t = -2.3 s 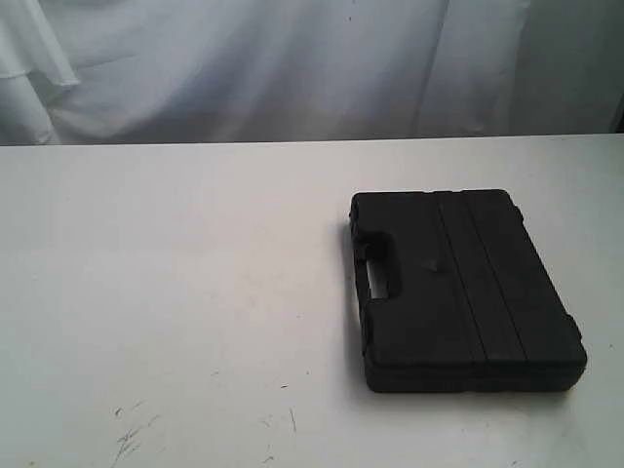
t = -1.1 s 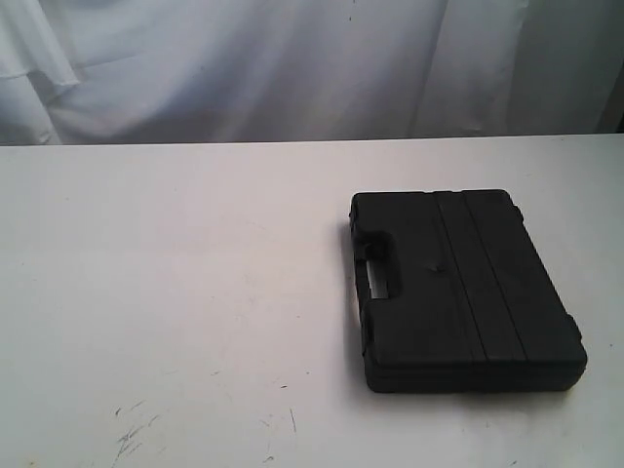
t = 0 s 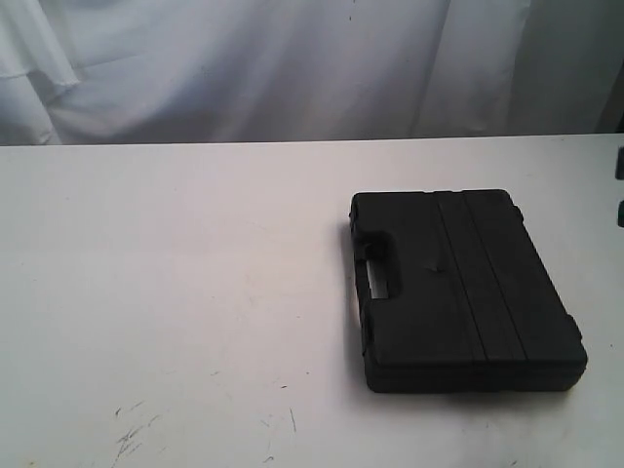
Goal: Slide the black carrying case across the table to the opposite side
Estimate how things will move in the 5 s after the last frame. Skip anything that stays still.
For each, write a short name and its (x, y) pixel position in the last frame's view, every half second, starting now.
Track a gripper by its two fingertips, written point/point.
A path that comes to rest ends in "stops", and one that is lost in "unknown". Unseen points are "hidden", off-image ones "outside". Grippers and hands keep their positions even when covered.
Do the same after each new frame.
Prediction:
black carrying case: (460, 288) (460, 288) (460, 288) (460, 288) (460, 288) (460, 288) (460, 288) (418, 297) (369, 306) (318, 302) (295, 300)
robot's right gripper: outside (509, 187)/(509, 187) (410, 214)/(410, 214) (356, 245)/(365, 245) (334, 248)/(368, 248) (344, 282)/(376, 282) (348, 291)/(374, 292) (339, 306)/(352, 306) (270, 314)/(284, 314) (205, 308)/(220, 309) (195, 304)/(209, 306)

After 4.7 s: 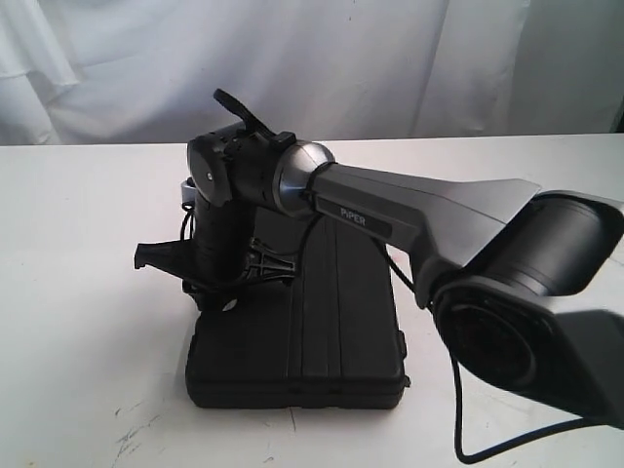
robot's right gripper: (200, 305)/(214, 307) (194, 304)/(210, 306) (183, 282)/(223, 283) (231, 190)/(232, 190) (235, 138)/(235, 138) (328, 102)/(328, 102) (374, 77)/(374, 77) (611, 120)/(611, 120) outside outside outside

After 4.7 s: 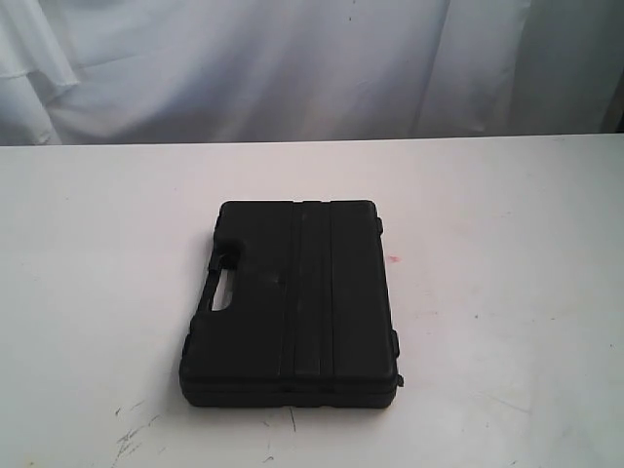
robot's left gripper: outside outside outside outside outside outside outside outside (27, 224)/(27, 224) (137, 233)/(137, 233) (189, 284)/(218, 281)

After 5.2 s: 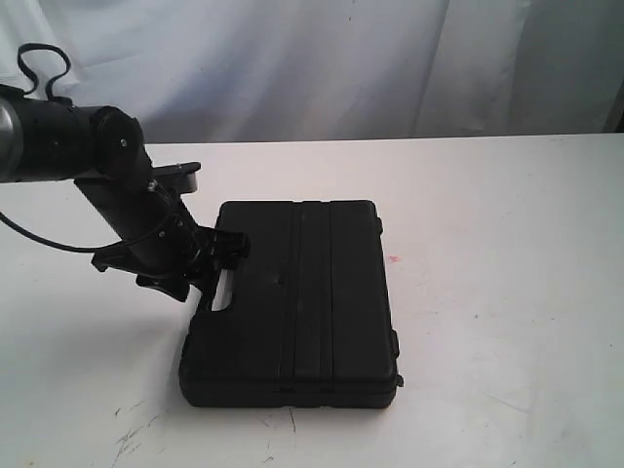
black carrying case: (293, 299) (292, 300) (266, 301) (203, 302) (161, 305) (143, 304) stops
robot's left gripper: (191, 297)/(220, 294) (203, 310)/(223, 308) (189, 310)/(201, 309) (112, 313)/(126, 313) (72, 316)/(86, 316) (49, 315)/(63, 316) (16, 294)/(70, 298) (1, 154)/(3, 154) outside outside outside

